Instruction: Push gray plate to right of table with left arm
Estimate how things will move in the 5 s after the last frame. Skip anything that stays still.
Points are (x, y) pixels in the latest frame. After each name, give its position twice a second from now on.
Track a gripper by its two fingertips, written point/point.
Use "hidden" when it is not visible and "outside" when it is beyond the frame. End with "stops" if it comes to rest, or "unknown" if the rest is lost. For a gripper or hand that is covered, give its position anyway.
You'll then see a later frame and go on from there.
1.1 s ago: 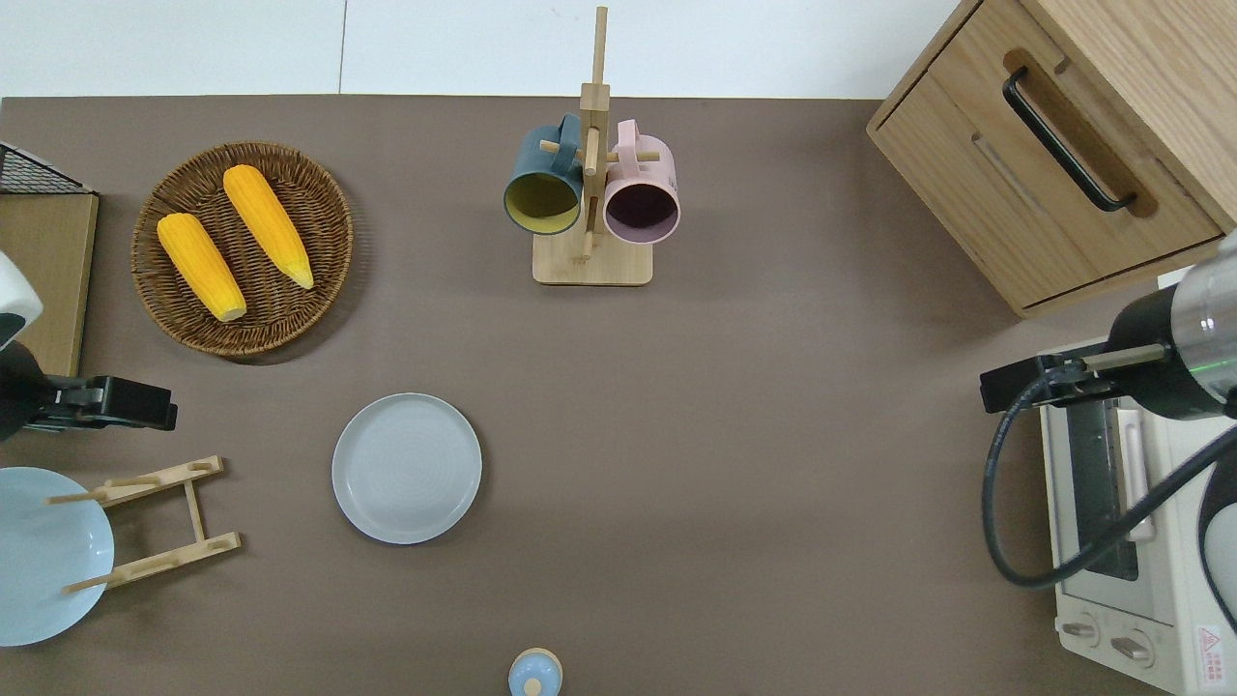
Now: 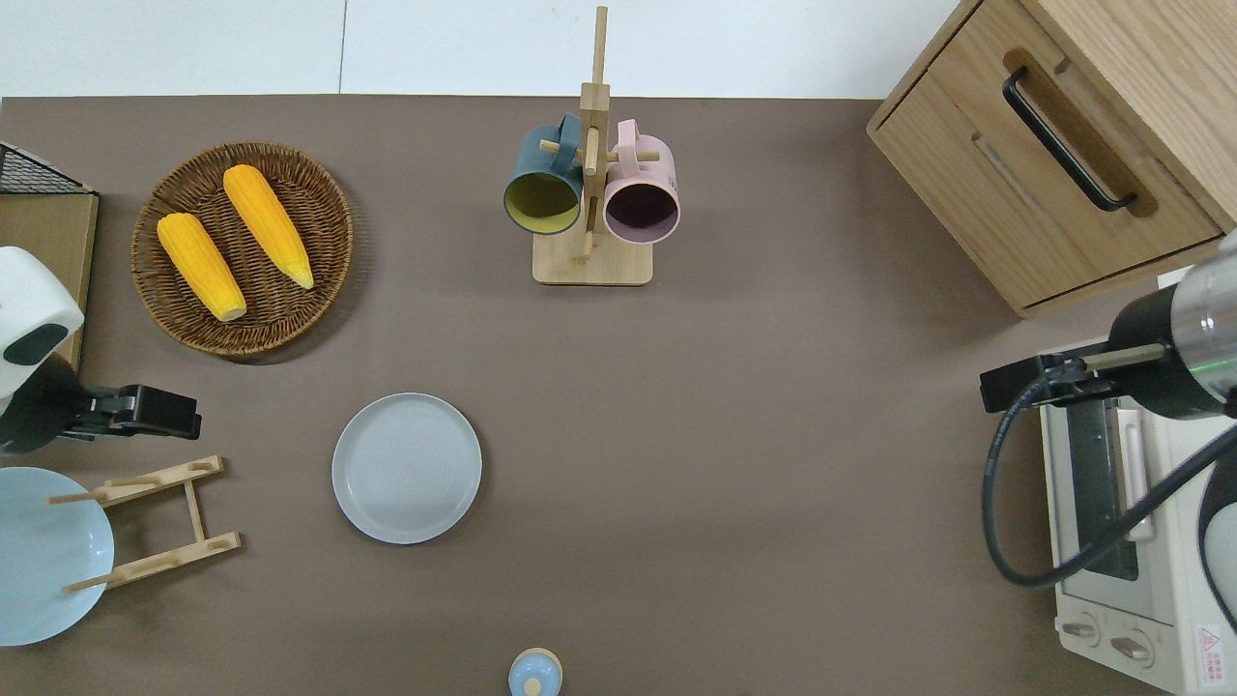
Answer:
gray plate: (406, 468) (406, 468) (406, 468) (409, 468) (412, 468) (416, 469) (433, 470) (538, 471) (648, 459) (696, 464) (744, 470)
left gripper: (199, 420)/(199, 429) (297, 446)/(297, 456) (344, 466)/(344, 474) (354, 467)/(354, 477) (365, 468)/(365, 480) (372, 468)/(372, 481) (391, 468)/(391, 482) (501, 470)/(502, 483) (617, 463)/(621, 476) (667, 468)/(671, 482) (717, 474)/(721, 487)

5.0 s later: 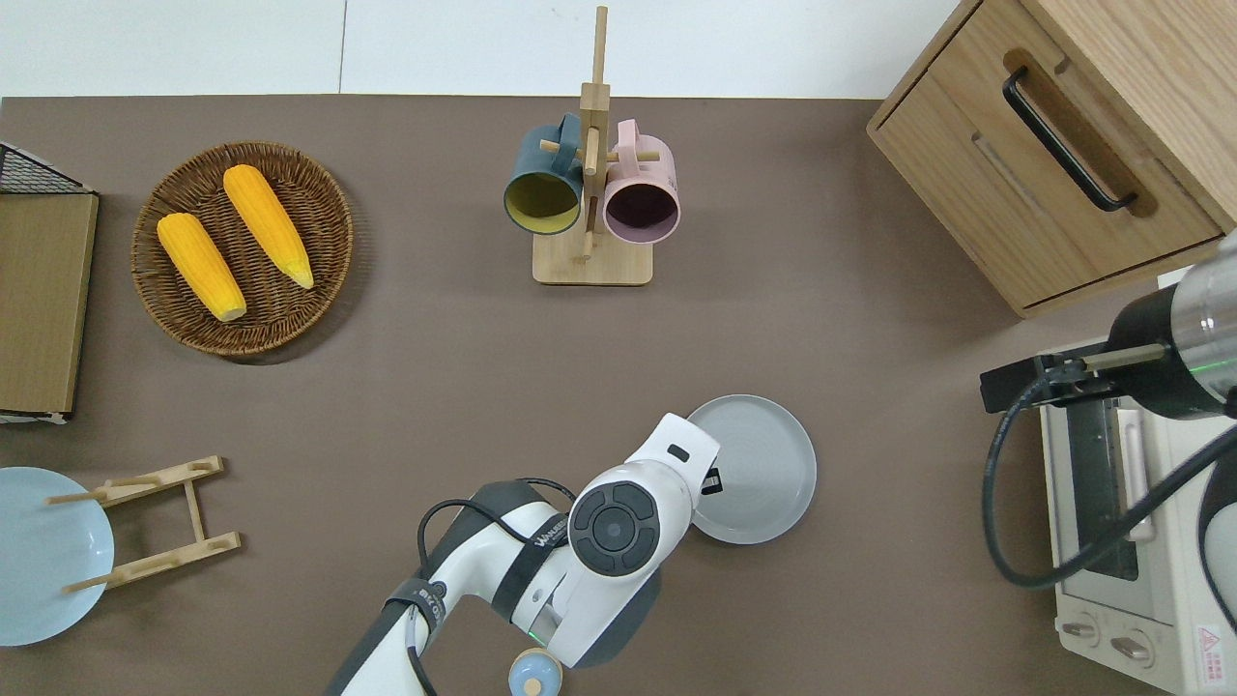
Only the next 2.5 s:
left gripper: (717, 474)/(721, 487) (707, 463)/(710, 477) (685, 452)/(686, 465) (568, 441)/(568, 452) (380, 440)/(380, 450) (218, 439)/(216, 449)

